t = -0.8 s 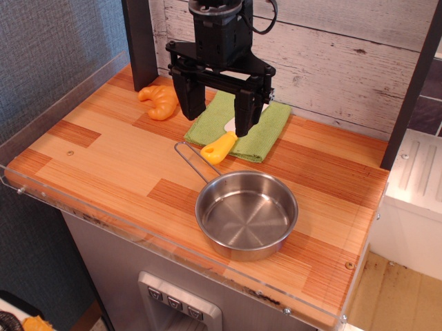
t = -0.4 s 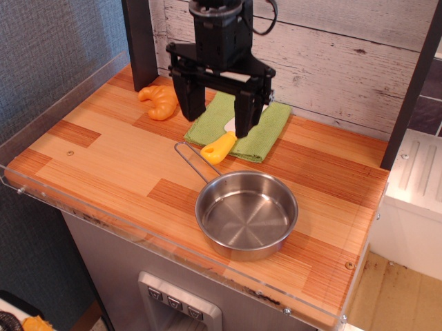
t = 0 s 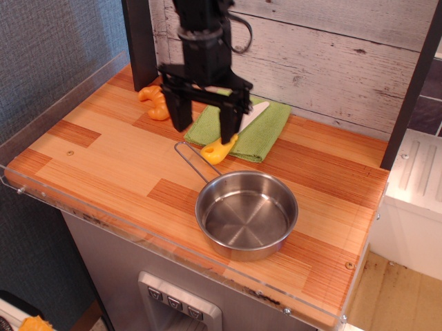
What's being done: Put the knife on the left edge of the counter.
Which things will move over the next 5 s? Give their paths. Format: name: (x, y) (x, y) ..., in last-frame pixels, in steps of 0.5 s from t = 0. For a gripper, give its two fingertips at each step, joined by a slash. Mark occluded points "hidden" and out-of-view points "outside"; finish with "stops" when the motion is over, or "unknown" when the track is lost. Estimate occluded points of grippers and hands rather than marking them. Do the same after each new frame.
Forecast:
toy knife with yellow handle: (233, 134) (233, 134) (233, 134) (233, 134) (233, 134) (232, 130) (227, 108) (146, 83) (100, 94) (90, 120) (93, 133)
black robot gripper: (182, 130)/(227, 143) (193, 136)/(237, 151) (205, 141)/(246, 160) (203, 147)/(243, 165) (200, 151)/(240, 169) (202, 149)/(228, 162) (194, 132)/(221, 143) (113, 110)/(142, 120) (67, 119)/(92, 130) (56, 142)/(80, 153) (59, 152)/(83, 163)

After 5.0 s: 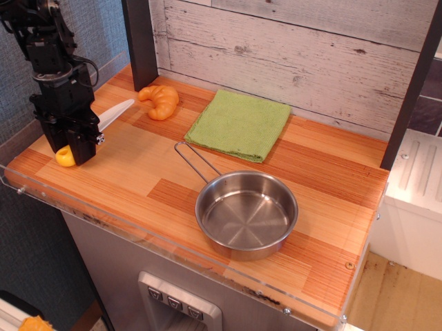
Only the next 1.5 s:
black robot gripper: (59, 152)/(83, 163) (58, 144)/(86, 156) (54, 106)/(92, 123) (97, 90)/(137, 105)

